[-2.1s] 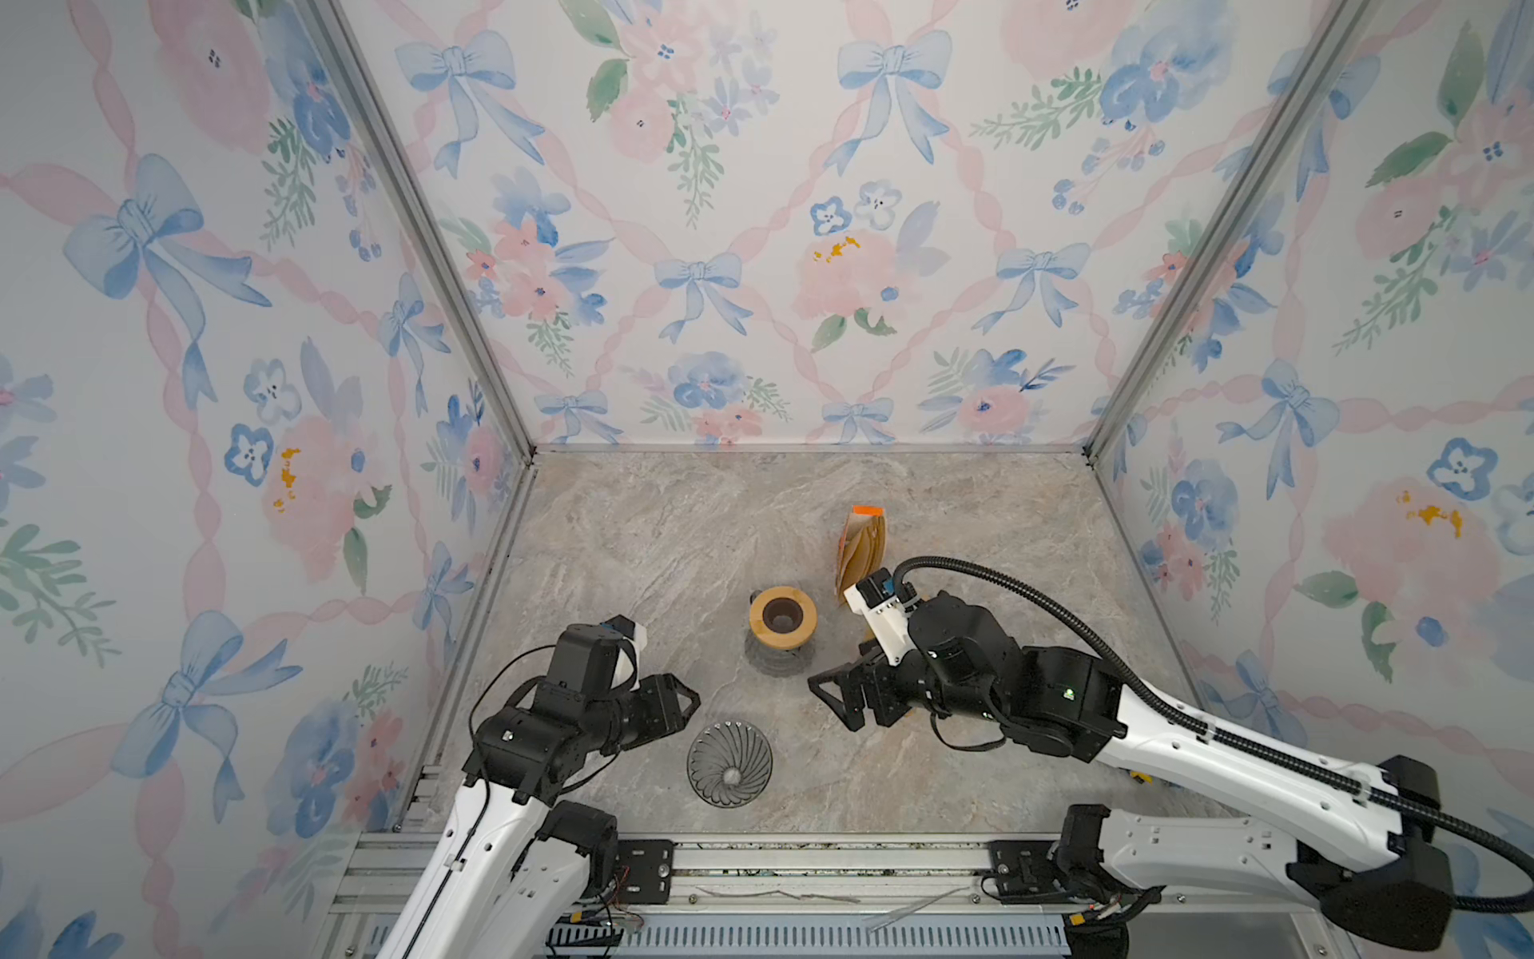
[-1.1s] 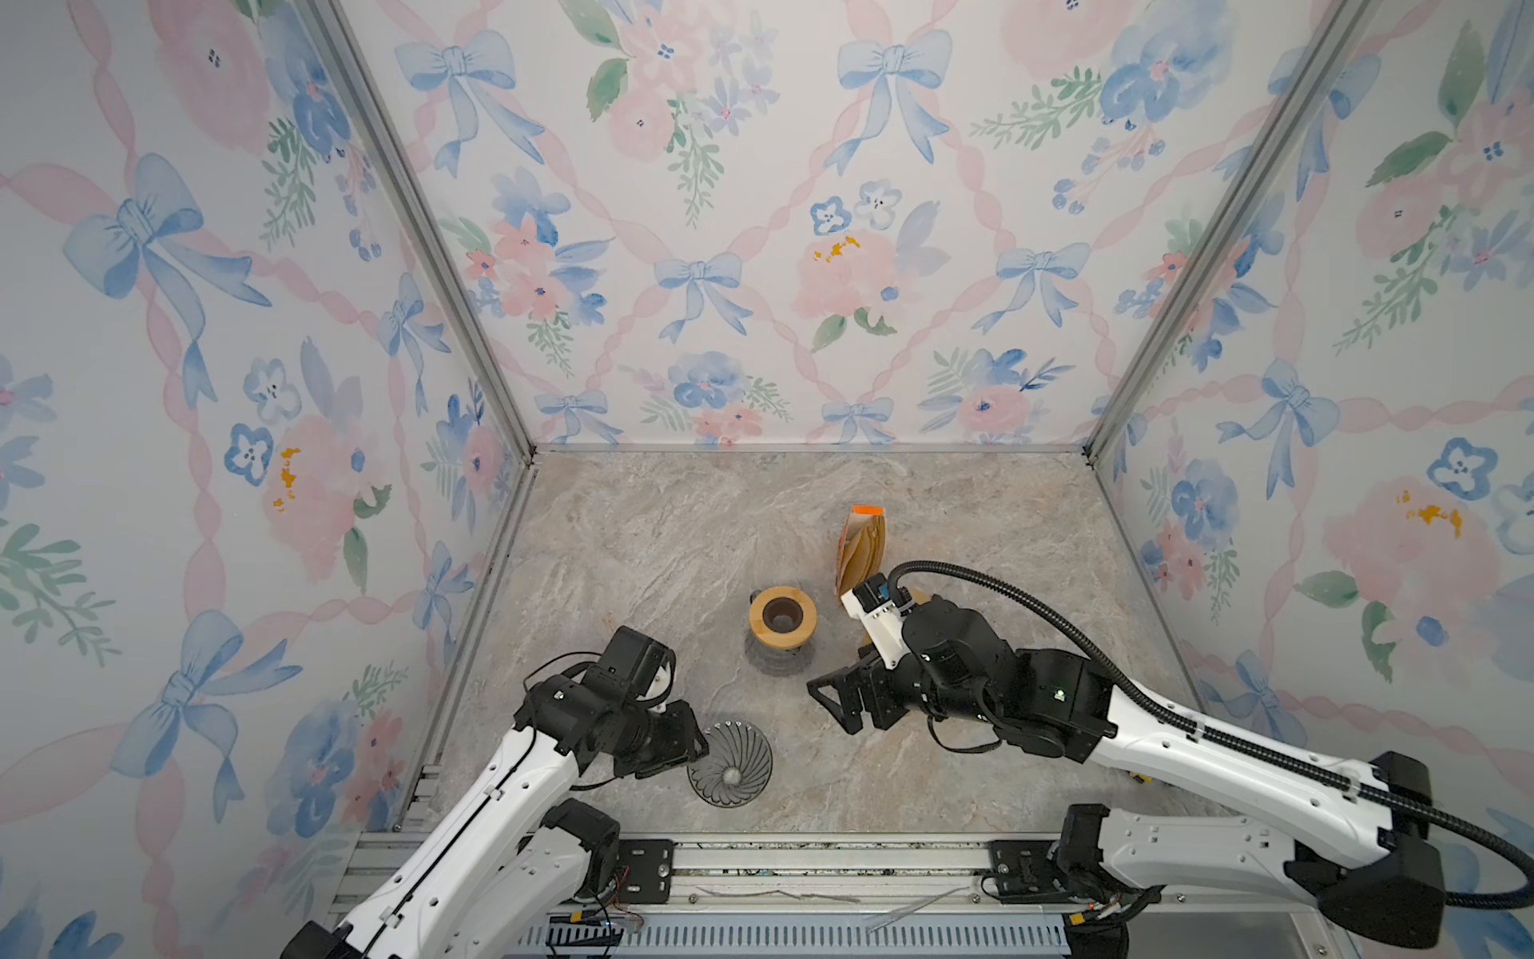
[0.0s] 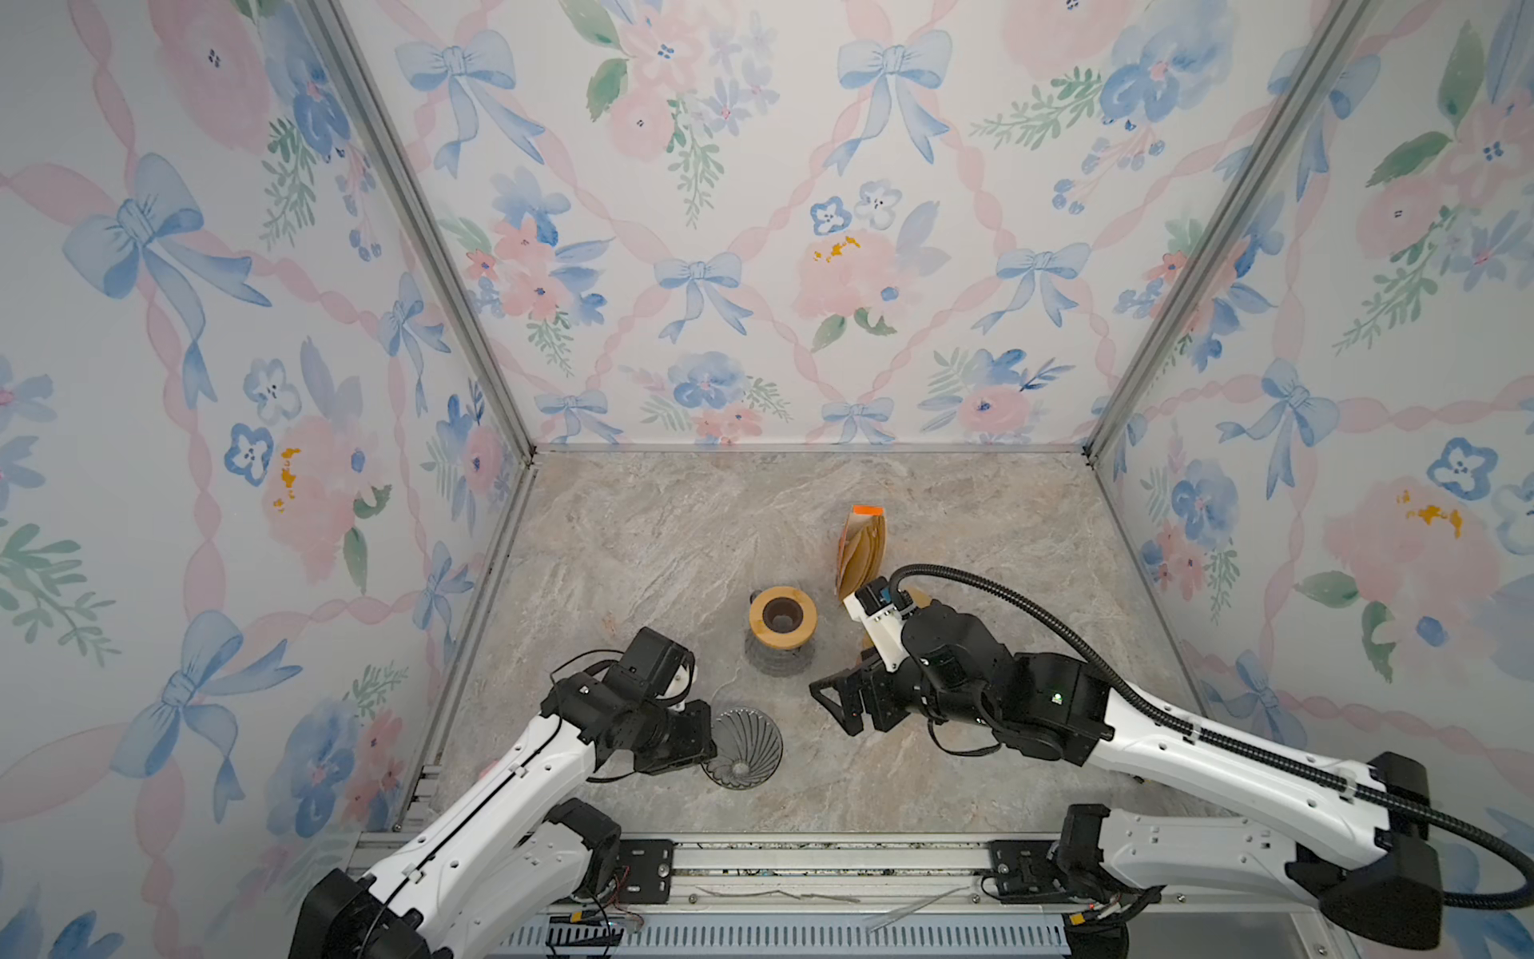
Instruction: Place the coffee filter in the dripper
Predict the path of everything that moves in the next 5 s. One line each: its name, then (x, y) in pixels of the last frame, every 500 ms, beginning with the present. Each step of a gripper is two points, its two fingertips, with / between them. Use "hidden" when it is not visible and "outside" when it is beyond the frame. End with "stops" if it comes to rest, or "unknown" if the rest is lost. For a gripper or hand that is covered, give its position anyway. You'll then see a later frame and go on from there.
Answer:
ribbed glass dripper: (741, 748) (755, 719) (787, 648) (798, 601) stops
robot's left gripper: (711, 754)/(716, 752) (727, 729)/(730, 728) (759, 648)/(763, 647) (772, 600)/(777, 600) (758, 586)/(762, 585) (758, 591)/(762, 590) (757, 596)/(760, 595) (758, 601)/(761, 600) (756, 601)/(766, 599) (747, 600)/(776, 594) (729, 574)/(785, 571)
robot's right gripper: (811, 690)/(861, 658) (827, 678)/(878, 649) (860, 651)/(910, 627) (881, 649)/(933, 625) (883, 649)/(936, 626) (882, 648)/(935, 625) (884, 647)/(938, 626) (886, 646)/(939, 626) (886, 646)/(940, 626) (886, 645)/(939, 626) (900, 593)/(957, 590)

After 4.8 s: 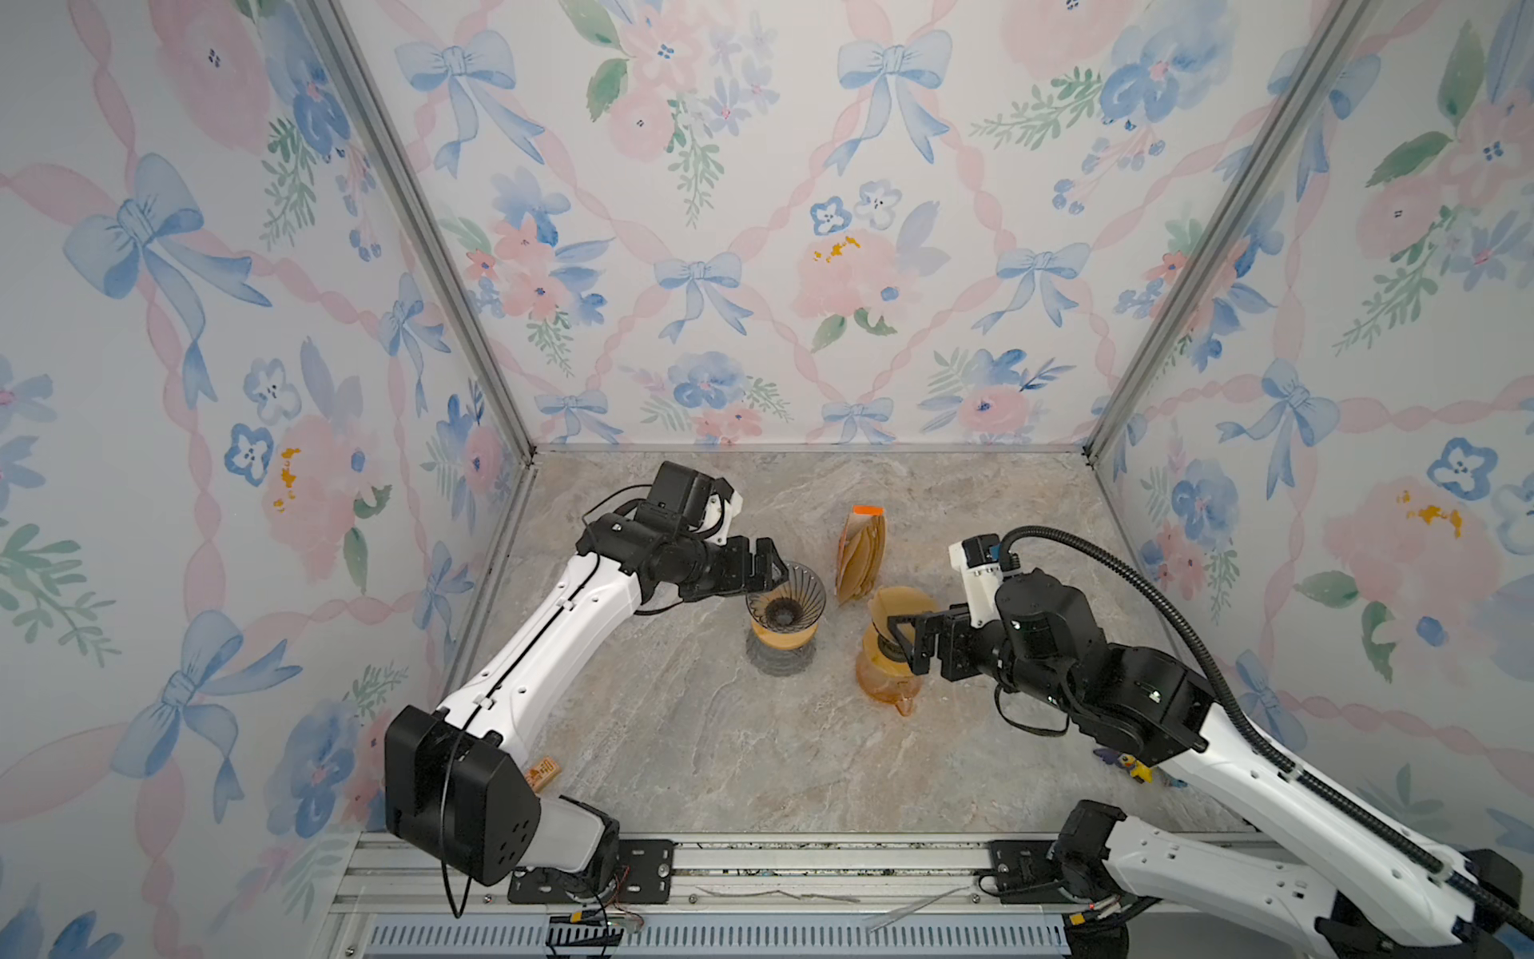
brown paper coffee filter: (863, 559) (863, 559) (863, 559) (863, 559) (863, 559) (863, 559) (863, 559) (863, 559) (866, 545) (865, 511) (832, 506)
robot's left gripper: (732, 584)/(787, 575) (725, 579)/(778, 588) (726, 587)/(772, 616) (723, 580)/(767, 611) (724, 580)/(768, 612) (725, 581)/(769, 613) (724, 581)/(768, 612) (721, 579)/(764, 610) (723, 581)/(765, 609) (720, 575)/(760, 602) (713, 572)/(756, 596)
robot's right gripper: (890, 621)/(949, 610) (905, 560)/(952, 563) (879, 541)/(908, 545) (860, 530)/(878, 534) (856, 538)/(873, 542) (858, 535)/(867, 537) (860, 536)/(861, 536) (866, 536)/(868, 536) (871, 517)/(873, 517) (874, 485)/(876, 485) (834, 489)/(836, 488)

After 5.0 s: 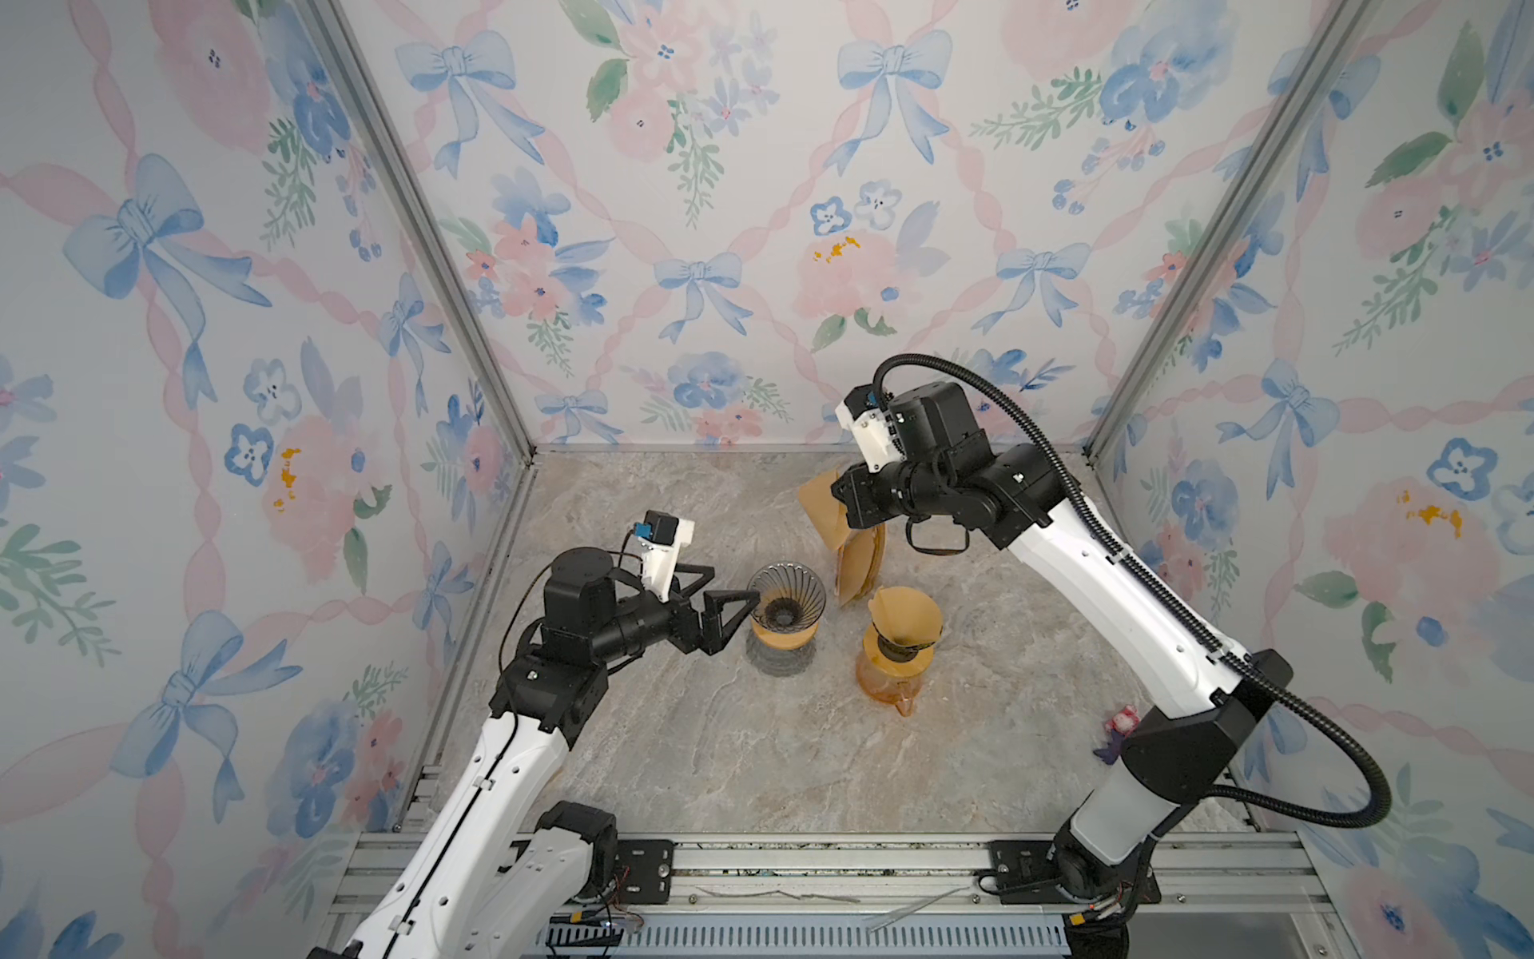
brown paper coffee filter: (832, 506) (824, 560) (814, 586) (793, 590) (787, 595) stops
robot's right gripper: (834, 489)/(836, 488) (826, 548)/(828, 547) (798, 574)/(802, 571) (777, 575)/(795, 564) (791, 567)/(801, 562) (784, 582)/(796, 575) (778, 593)/(797, 581) (776, 612)/(795, 598) (772, 618)/(791, 604) (770, 619)/(789, 606) (781, 597)/(797, 589)

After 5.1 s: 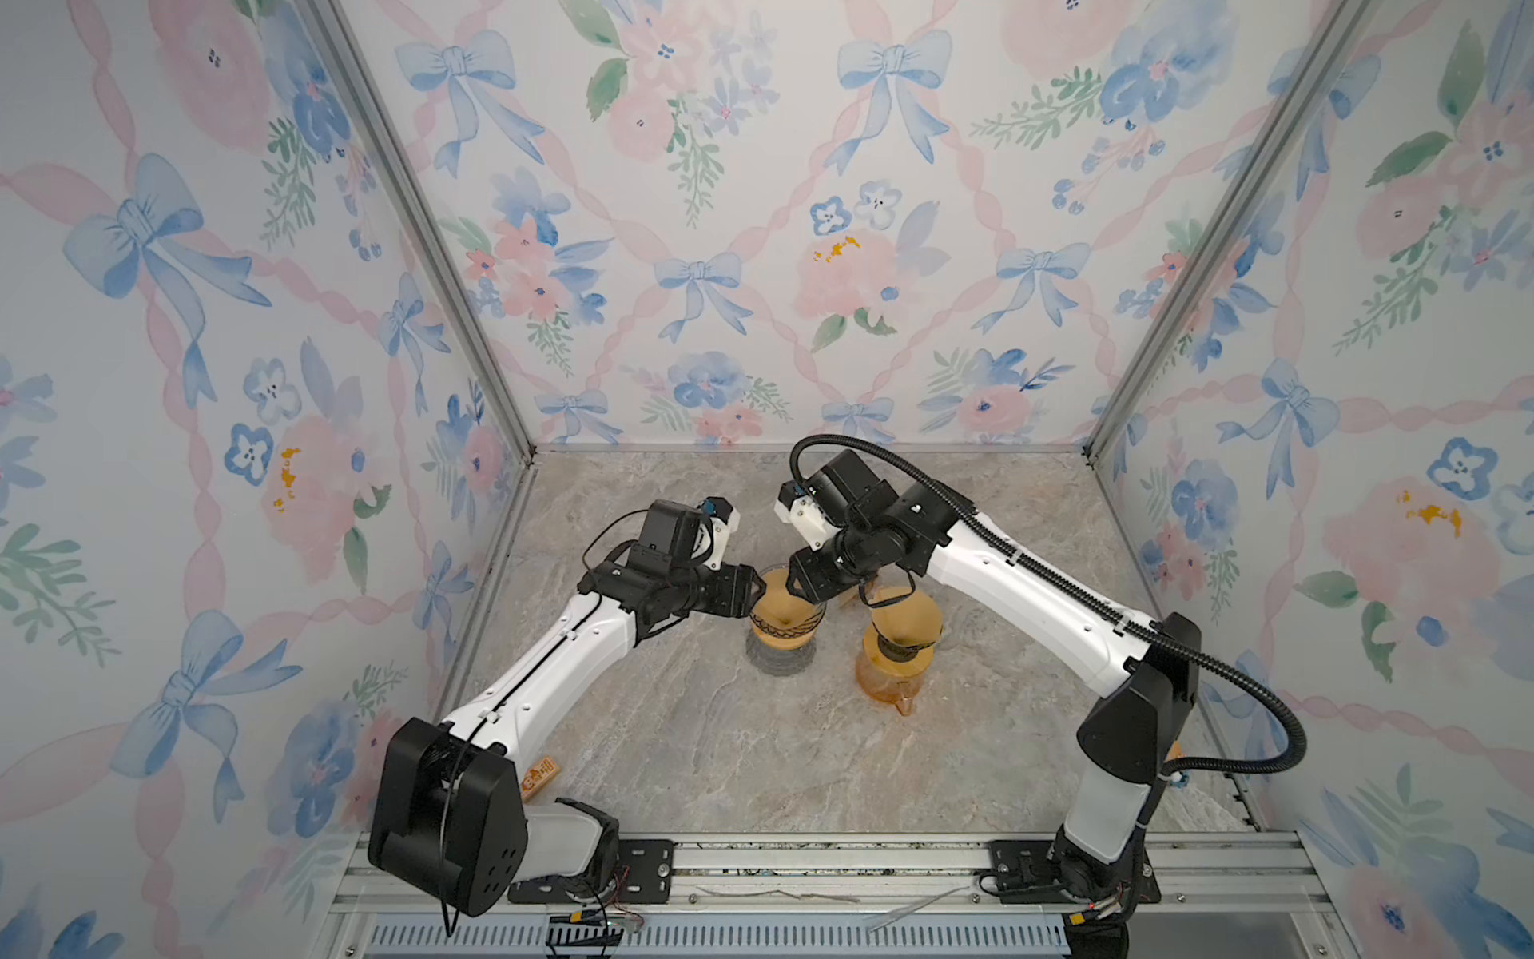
robot's right gripper: (790, 588)/(807, 580) (804, 587)/(830, 575) (800, 599)/(828, 585) (802, 592)/(827, 581) (803, 585)/(829, 572) (804, 589)/(826, 579) (800, 590)/(823, 580) (807, 576)/(835, 564) (811, 586)/(837, 576) stops

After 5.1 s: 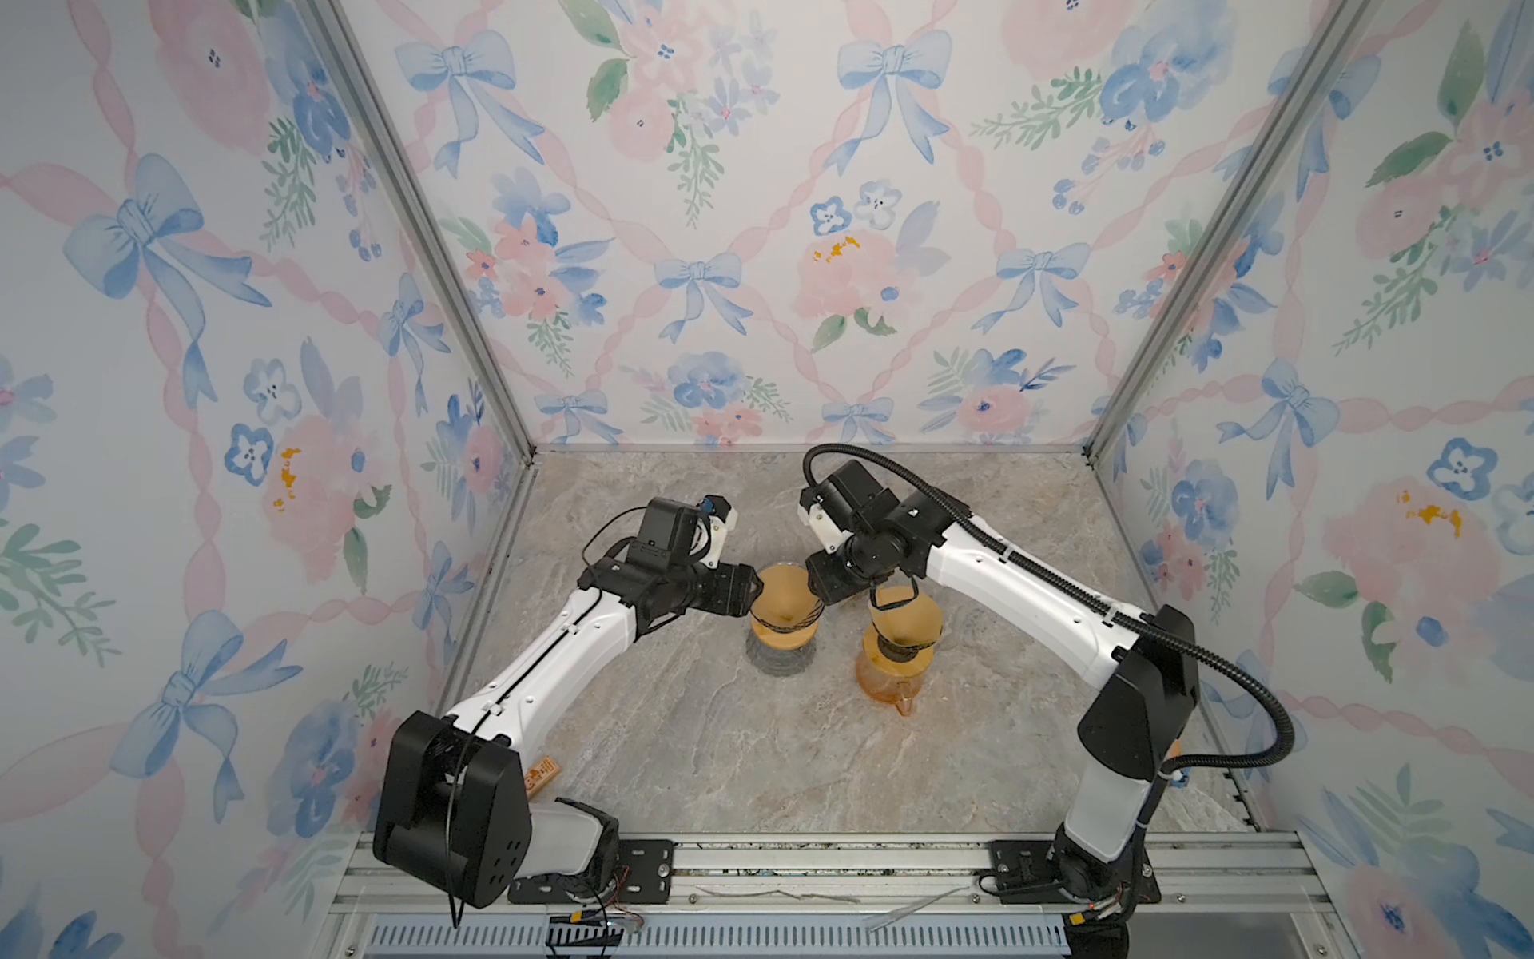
robot's left gripper: (719, 579)/(761, 588) (716, 573)/(761, 581) (698, 596)/(744, 608) (696, 611)/(740, 622) (695, 612)/(739, 622) (697, 616)/(741, 622) (719, 586)/(765, 590) (724, 580)/(766, 581) (722, 581)/(764, 583) stops
robot's right gripper: (810, 588)/(834, 577) (787, 591)/(809, 578) (771, 601)/(796, 588) (769, 598)/(794, 586) (770, 603)/(793, 592) (777, 591)/(779, 590) (798, 578)/(811, 572) (817, 574)/(837, 570) (805, 574)/(824, 570) stops

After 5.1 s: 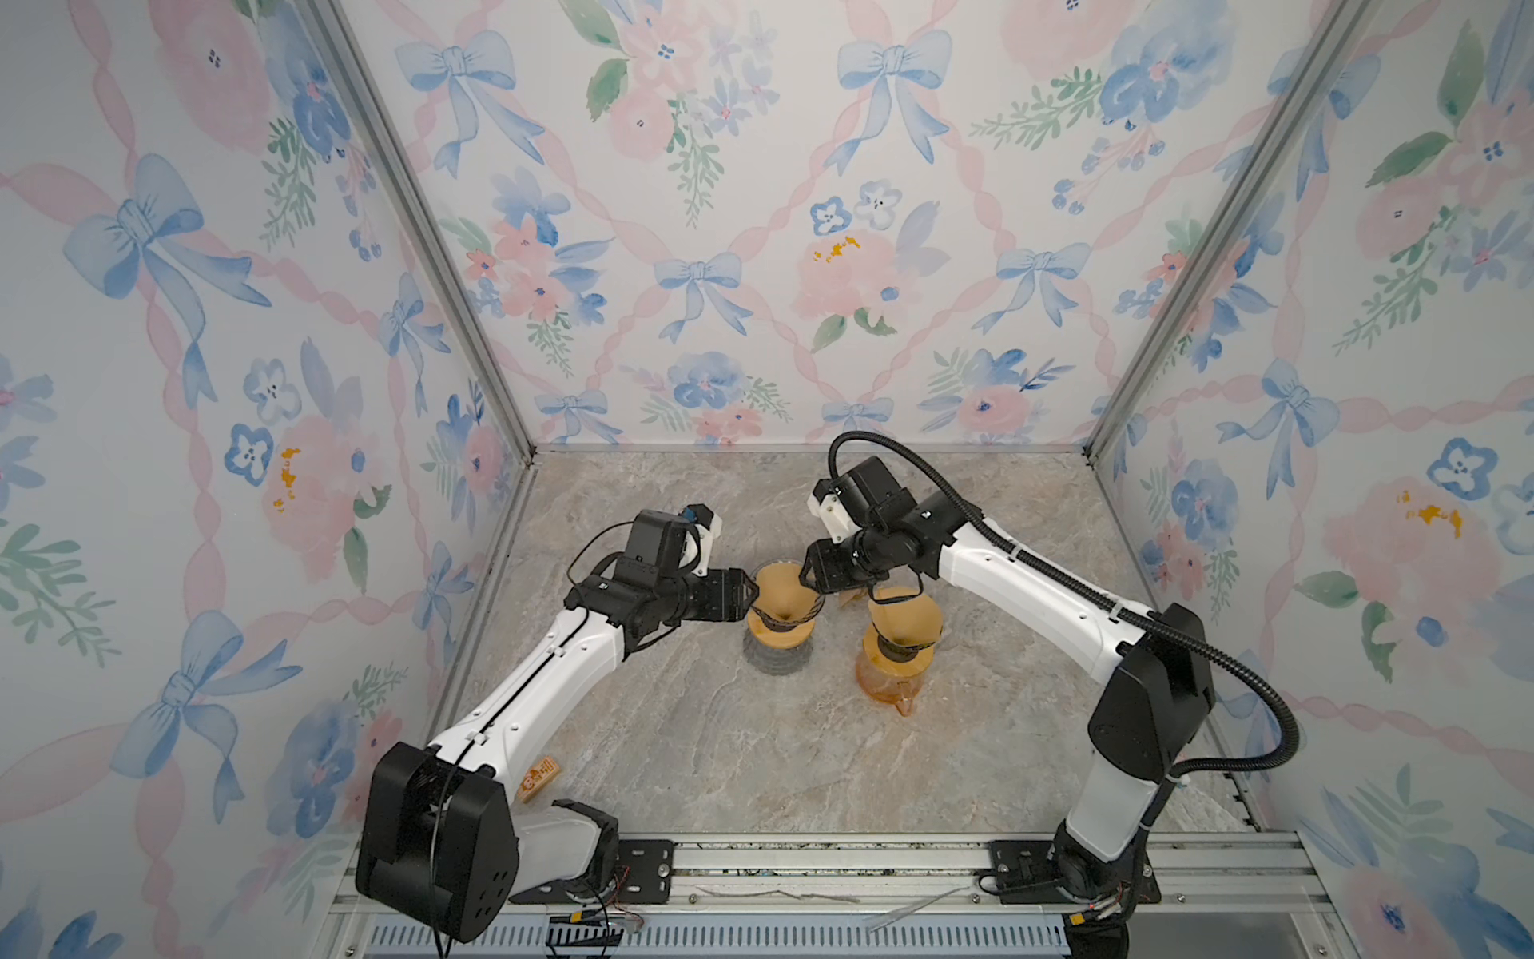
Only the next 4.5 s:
robot's right gripper: (802, 579)/(825, 575) (796, 577)/(816, 575) (795, 577)/(819, 573) (806, 572)/(833, 566) (778, 576)/(802, 565) (774, 597)/(800, 585) (772, 602)/(797, 587) stops

